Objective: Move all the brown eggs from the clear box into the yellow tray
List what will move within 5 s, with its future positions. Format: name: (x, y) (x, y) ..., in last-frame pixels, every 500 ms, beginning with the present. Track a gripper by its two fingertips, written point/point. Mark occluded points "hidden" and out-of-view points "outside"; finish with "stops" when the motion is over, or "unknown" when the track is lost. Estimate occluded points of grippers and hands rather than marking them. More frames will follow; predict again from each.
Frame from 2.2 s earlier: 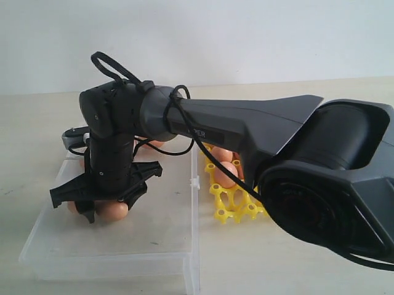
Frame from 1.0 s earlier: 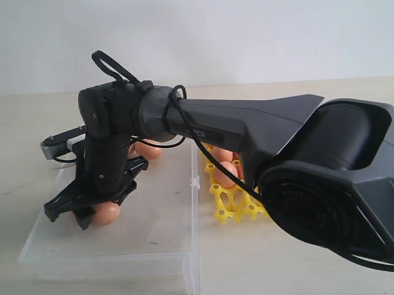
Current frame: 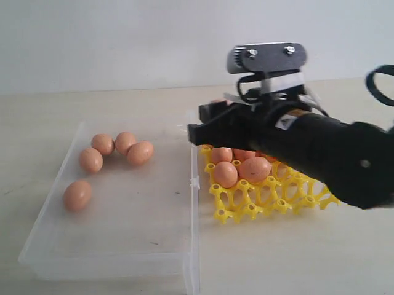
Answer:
brown egg: (219, 110) (260, 137) (278, 146) (286, 146) (292, 149) (287, 149) (280, 149) (275, 149) hidden hidden (278, 167)
robot's right gripper: (191, 116)/(225, 109) (265, 139)/(299, 133) (262, 148)/(293, 143) (272, 142)/(304, 138) (275, 151)/(306, 147) (274, 149)/(305, 145) (271, 150)/(301, 145) (262, 149)/(291, 143) (261, 159)/(290, 153) (259, 156)/(289, 150) (259, 140)/(290, 136)

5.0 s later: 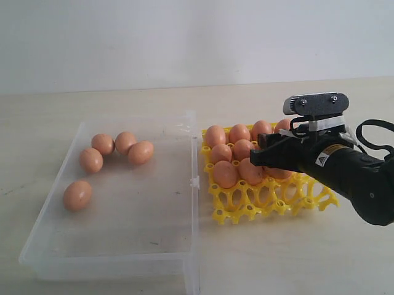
brown egg: (140, 153) (140, 153) (140, 153) (140, 153) (140, 153) (140, 153) (140, 153) (142, 152) (145, 150) (145, 146) (143, 141)
robot's right gripper: (259, 140)/(290, 136) (275, 129)/(280, 129) (243, 114)/(243, 114) (172, 111)/(173, 111) (129, 145)/(140, 139) (115, 143)/(142, 137) (129, 140)/(155, 137) (133, 152)/(159, 151) (134, 147)/(160, 145) (137, 144)/(161, 141) (132, 137)/(156, 132)

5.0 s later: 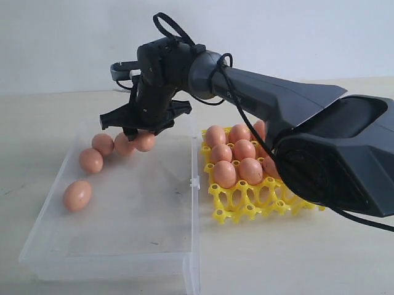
brown egg: (143, 141) hidden hidden (246, 113) (302, 127) hidden hidden hidden hidden hidden hidden
robot's right gripper: (132, 137)/(156, 132) (99, 137)/(125, 130) (110, 139)/(139, 127) (247, 113)/(278, 106) (289, 138)/(317, 135) (297, 140)/(325, 139) (294, 149)/(321, 147) (291, 154)/(317, 151) (294, 150)/(320, 149) (289, 151)/(316, 149) (289, 151)/(316, 149)

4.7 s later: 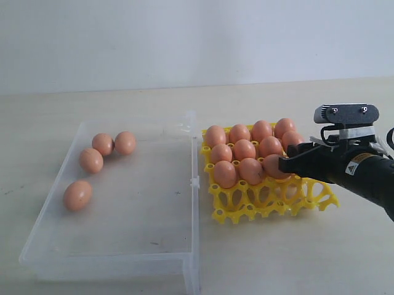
robot's right gripper: (289, 151)/(316, 149) (289, 151)/(316, 149) (291, 150)/(320, 149) (291, 146)/(322, 145) (284, 121)/(312, 123) (210, 108)/(220, 104) (144, 169)/(158, 161) (73, 178)/(107, 167) (51, 173)/(87, 170) (64, 175)/(97, 175) (68, 187)/(101, 187)

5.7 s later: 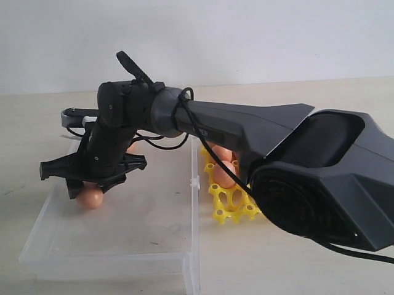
brown egg: (89, 195) hidden hidden hidden hidden hidden (245, 178) (245, 187) (244, 197) hidden (238, 192)
robot's right gripper: (73, 193)/(101, 190) (55, 156)/(85, 148) (102, 144)/(132, 133) (201, 140)/(230, 130) (231, 161)/(260, 150) (224, 153)/(253, 141) (227, 184)/(254, 170) (219, 183)/(245, 171) (220, 191)/(245, 179) (219, 180)/(243, 170) (219, 186)/(244, 176)

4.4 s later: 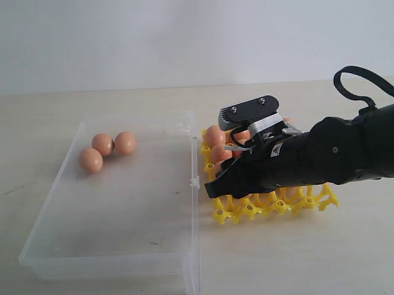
brown egg: hidden (239, 192) (235, 191) (234, 192) (233, 194) (232, 195) stops
robot's right gripper: (219, 181)/(243, 170) (219, 188)/(244, 177) (216, 185)/(241, 175) (212, 184)/(237, 174) (213, 190)/(238, 180) (213, 188)/(237, 178) (212, 187)/(238, 179) (206, 184)/(238, 175) (202, 140)/(236, 134) (140, 150)/(140, 150) (84, 166)/(110, 153)

